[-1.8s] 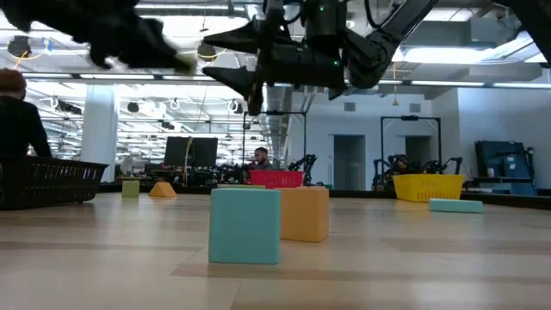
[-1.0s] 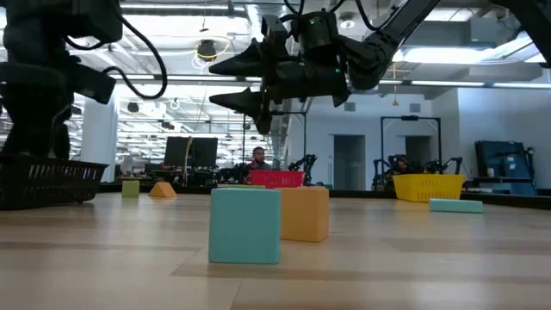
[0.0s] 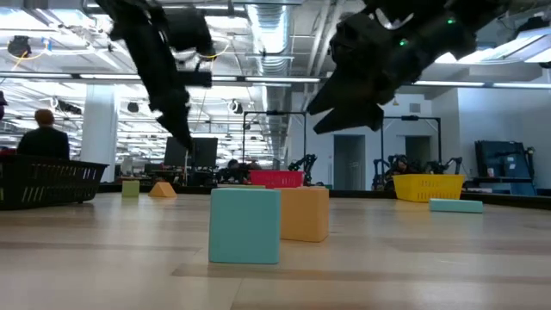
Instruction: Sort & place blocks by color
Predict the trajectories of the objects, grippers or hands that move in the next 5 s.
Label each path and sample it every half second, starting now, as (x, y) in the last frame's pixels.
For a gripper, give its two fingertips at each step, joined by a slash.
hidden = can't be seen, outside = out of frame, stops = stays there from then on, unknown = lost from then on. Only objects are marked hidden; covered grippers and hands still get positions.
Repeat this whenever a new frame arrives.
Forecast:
green arch block: (241, 197) (241, 197) (237, 197) (231, 198) (229, 198) (225, 198) (241, 138) (253, 106) (264, 85) (274, 73) (277, 70)
robot's left gripper: (188, 144)/(189, 149) (220, 174)/(213, 167) (237, 164)/(256, 157) (236, 196)/(257, 196) (215, 202)/(234, 207) (218, 203)/(223, 206) (233, 140)/(232, 139) (245, 122)/(241, 118) (255, 105)/(252, 101) (270, 80)/(267, 76) (272, 78)/(270, 73)
robot's right gripper: (307, 110)/(315, 130) (311, 111)/(318, 131) (307, 115)/(316, 133) (307, 115)/(316, 133) (307, 115)/(316, 133) (307, 116)/(316, 134) (300, 102)/(306, 116) (278, 58)/(279, 75) (276, 53)/(279, 78) (274, 48)/(276, 72) (272, 44)/(274, 61)

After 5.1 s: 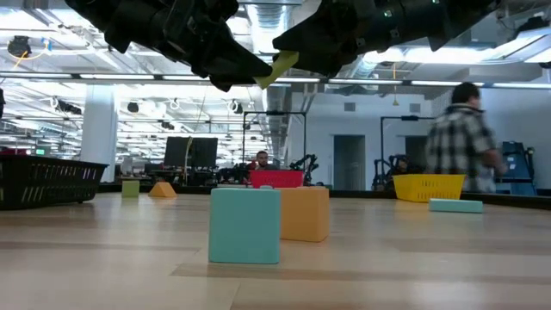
green arch block: (277, 70) (294, 77) (340, 87) (400, 96) (427, 119) (431, 150) (373, 128) (299, 93) (242, 69) (226, 71) (226, 76)
robot's left gripper: (272, 78)/(270, 73) (271, 87)/(269, 80) (219, 105)/(222, 107) (229, 93)/(233, 89) (226, 98)/(232, 91) (223, 104)/(229, 98) (217, 115)/(223, 112) (197, 106)/(196, 91) (215, 80)/(207, 67) (219, 79)/(212, 60) (218, 78)/(216, 70)
robot's right gripper: (273, 45)/(274, 61) (281, 58)/(280, 66) (344, 62)/(346, 66) (400, 84)/(409, 85) (428, 111)/(439, 111) (422, 147)/(432, 147) (376, 133)/(383, 137) (309, 79)/(308, 88) (235, 46)/(233, 58) (232, 56)/(233, 67) (232, 58)/(233, 68)

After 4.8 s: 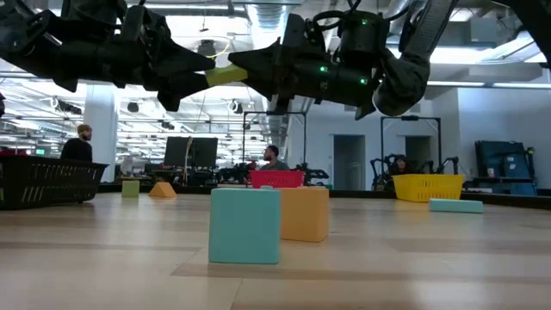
green arch block: (226, 74) (226, 78) (181, 98) (107, 128) (48, 152) hidden hidden hidden hidden hidden hidden
robot's left gripper: (219, 80)/(215, 66) (218, 79)/(216, 74) (201, 85)/(200, 81) (50, 125)/(52, 123) (52, 134)/(51, 128) (123, 126)/(119, 126) (224, 104)/(212, 102) (242, 124)/(239, 125) (240, 129)/(239, 129) (239, 132)/(237, 131) (211, 123)/(209, 120)
robot's right gripper: (232, 59)/(234, 69) (231, 54)/(232, 71) (245, 33)/(238, 63) (249, 49)/(243, 79) (253, 67)/(246, 97) (275, 74)/(270, 105) (328, 91)/(325, 111) (298, 164)/(322, 168) (304, 200)/(333, 201) (295, 207)/(319, 202) (318, 183)/(326, 182)

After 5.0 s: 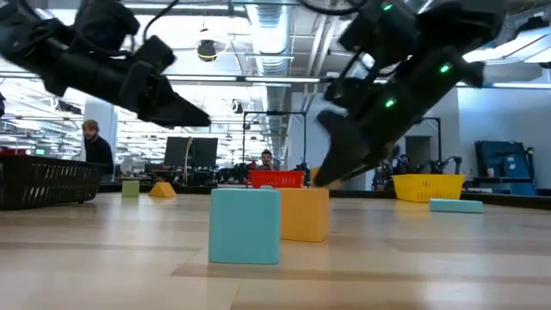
small orange block: (325, 177) (385, 150) (414, 149) (421, 161) hidden hidden hidden hidden hidden hidden hidden
flat teal block: (455, 206) (455, 206) (455, 206) (455, 206) (455, 206) (455, 206) (455, 206) (455, 206) (436, 192) (353, 124) (294, 130)
robot's left gripper: (211, 123)/(209, 120) (201, 113)/(199, 107) (201, 114)/(198, 107) (201, 114)/(198, 107) (200, 118)/(197, 110) (200, 115)/(193, 107) (200, 115)/(192, 104) (200, 115)/(191, 105) (199, 117)/(190, 108) (205, 103)/(200, 92) (205, 106)/(200, 94)
robot's right gripper: (318, 183)/(326, 182) (381, 143)/(389, 145) (416, 160)/(426, 161) (402, 161)/(419, 164) (375, 147)/(392, 153) (397, 158)/(404, 162) (452, 184)/(447, 179) (465, 217)/(456, 213) (432, 205)/(430, 204) (333, 94)/(336, 97) (280, 138)/(285, 140)

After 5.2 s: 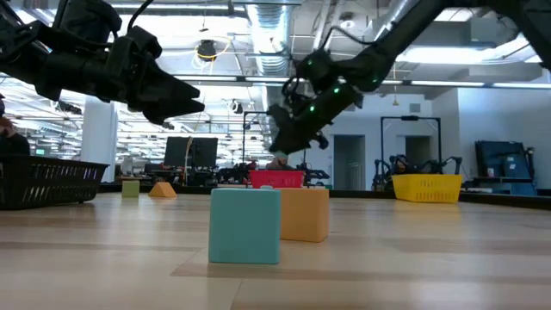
flat teal block: (277, 152) (288, 162) hidden hidden hidden hidden hidden hidden hidden hidden hidden
green rectangular block: hidden hidden hidden hidden hidden hidden hidden hidden hidden (458, 106) (268, 107)
robot's left gripper: (204, 107)/(200, 95) (202, 116)/(197, 107) (202, 115)/(195, 106) (202, 114)/(195, 107) (203, 112)/(196, 106) (203, 112)/(196, 106) (203, 112)/(196, 106) (202, 113)/(195, 107) (202, 114)/(195, 107) (205, 87)/(192, 73) (202, 52)/(177, 57)
robot's right gripper: (273, 151)/(278, 153) (281, 160)/(294, 162) (298, 148)/(313, 152) (380, 120)/(390, 132) outside outside outside outside outside (386, 42)/(374, 48) (255, 105)/(256, 115)

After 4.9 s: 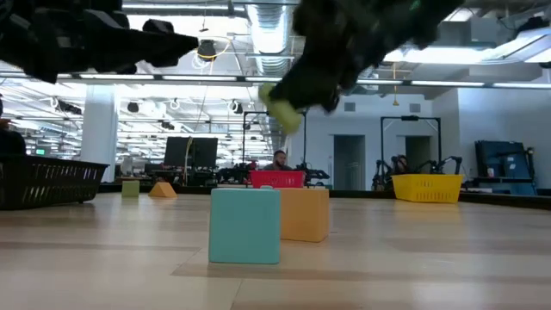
green rectangular block: (280, 108) (220, 106) (213, 108) (217, 107) (139, 119) (62, 131) (62, 160) hidden hidden hidden hidden
robot's left gripper: (197, 42)/(172, 43) (214, 79)/(185, 90) (221, 96)/(194, 107) (214, 99)/(211, 101) (175, 92)/(172, 92) (65, 119)/(65, 118) (69, 138)/(66, 138) (148, 110)/(151, 112) (168, 163)/(160, 167) (170, 187)/(156, 190) (162, 194)/(154, 195)
robot's right gripper: (269, 96)/(270, 104) (213, 88)/(211, 102) (206, 92)/(204, 106) (209, 87)/(206, 104) (225, 74)/(220, 105) (222, 74)/(217, 101) (224, 78)/(220, 107) (278, 98)/(277, 114) (347, 136)/(344, 147) (356, 149)/(349, 159) (356, 149)/(349, 159)

